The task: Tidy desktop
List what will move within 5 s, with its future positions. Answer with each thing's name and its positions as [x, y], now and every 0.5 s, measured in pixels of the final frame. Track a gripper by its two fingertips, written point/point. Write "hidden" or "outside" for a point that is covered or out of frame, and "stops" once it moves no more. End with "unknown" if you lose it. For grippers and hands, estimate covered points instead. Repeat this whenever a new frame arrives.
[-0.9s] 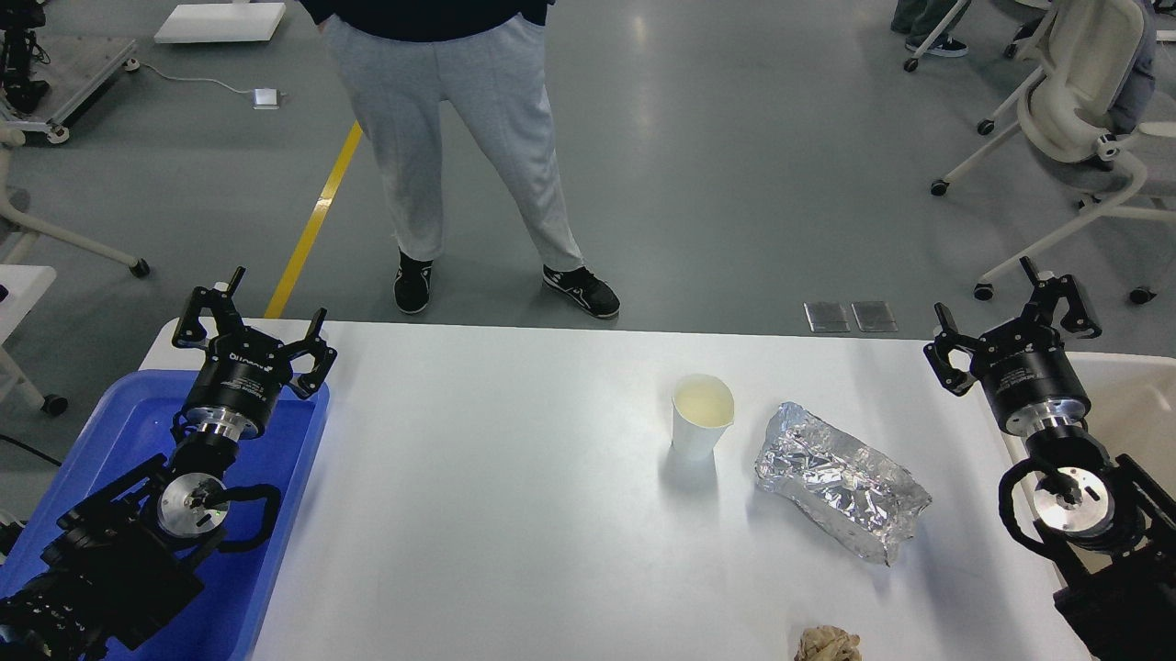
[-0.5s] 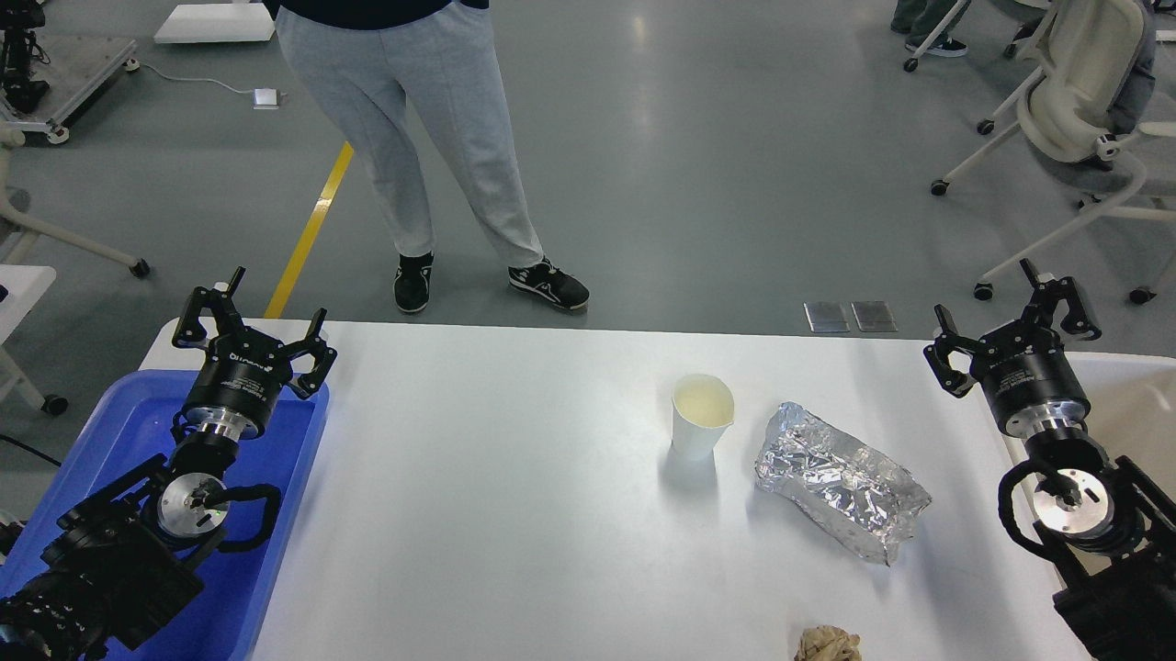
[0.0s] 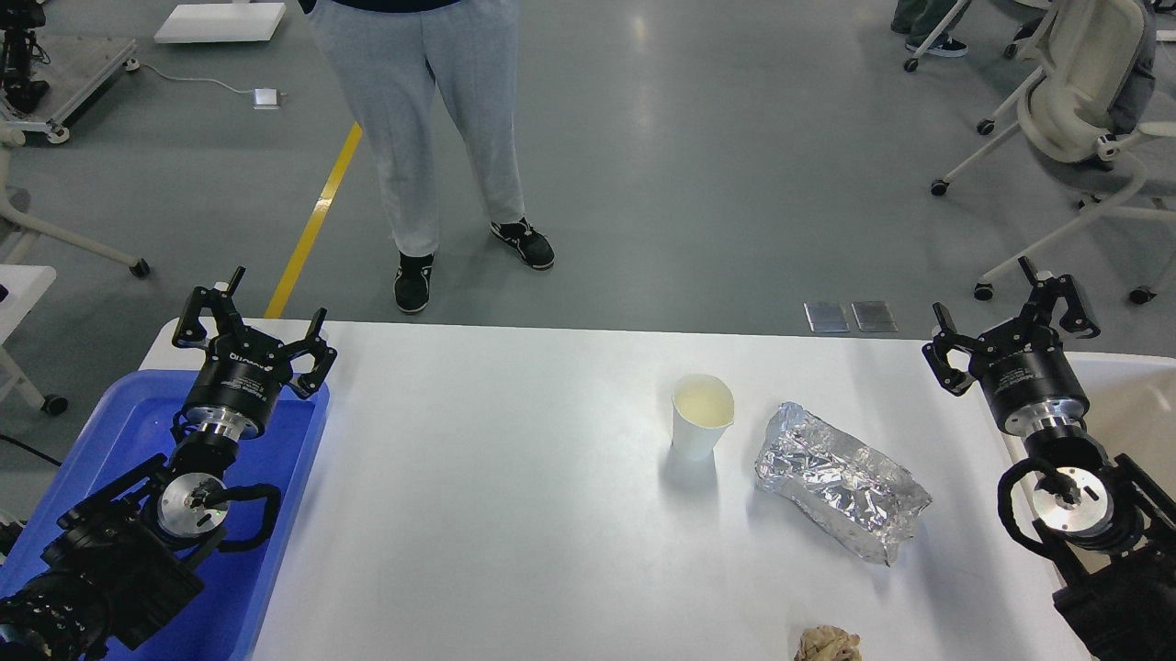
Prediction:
robot's right gripper: [1035, 262]/[954, 302] [1039, 263]/[958, 302] [1045, 281]/[965, 319] [1022, 273]/[951, 319] [941, 241]/[896, 306] [816, 285]/[836, 340] [732, 339]/[787, 354] [712, 374]/[774, 365] [697, 388]/[758, 378] [705, 394]/[706, 394] [700, 385]/[700, 385]

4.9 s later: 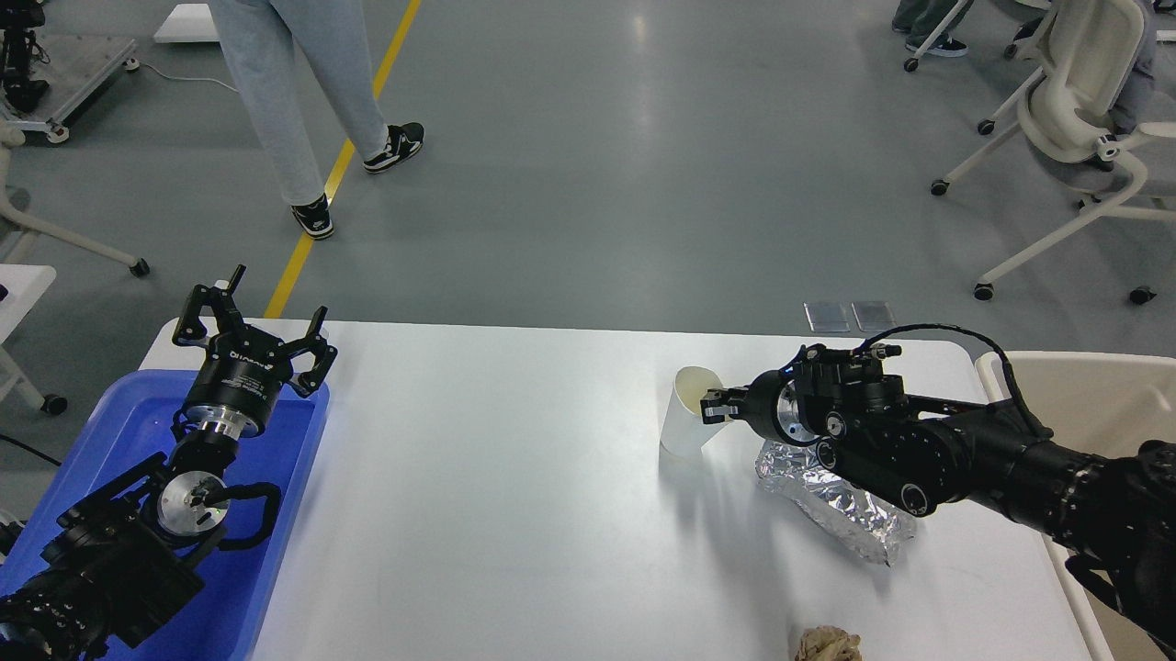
white paper cup: [693, 409] [705, 369] [802, 328] [899, 287] [1040, 287] [1142, 345] hidden hidden hidden hidden hidden
robot's right gripper: [702, 386]/[702, 386] [712, 351]/[712, 351] [747, 244]/[747, 244] [861, 208]/[861, 208] [1057, 256]/[1057, 256] outside outside outside outside outside outside

